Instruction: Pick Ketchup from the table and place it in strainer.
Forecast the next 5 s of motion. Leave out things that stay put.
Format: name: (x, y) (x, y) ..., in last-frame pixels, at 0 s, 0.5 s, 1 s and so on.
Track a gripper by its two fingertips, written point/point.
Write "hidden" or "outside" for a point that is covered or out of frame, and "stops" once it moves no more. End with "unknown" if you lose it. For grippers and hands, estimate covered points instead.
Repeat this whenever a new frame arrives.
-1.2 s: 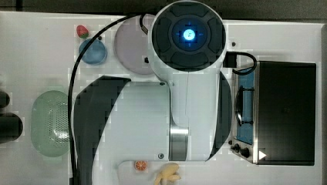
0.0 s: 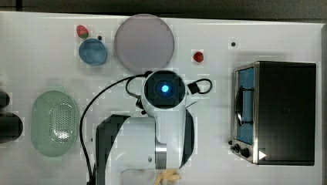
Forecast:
red ketchup bottle: hidden hidden (154, 110) (155, 110) (157, 110) (158, 108) (125, 112) (92, 115) (72, 118) (64, 121) (59, 123)
gripper: (175, 116)/(149, 107) (169, 109)/(144, 111) (169, 114)/(147, 117) (168, 114)/(148, 116) (167, 113)/(152, 114) (170, 115)/(154, 117) (154, 110)/(133, 114) (101, 122)/(82, 124) (69, 126)/(50, 127) (66, 131)/(47, 129) (68, 128)/(43, 125)

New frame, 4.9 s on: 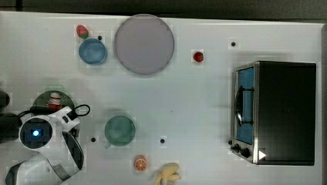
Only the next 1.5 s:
gripper: (70, 132)/(45, 129) (71, 107)/(43, 101) (133, 87)/(107, 69) (232, 100)/(211, 71)

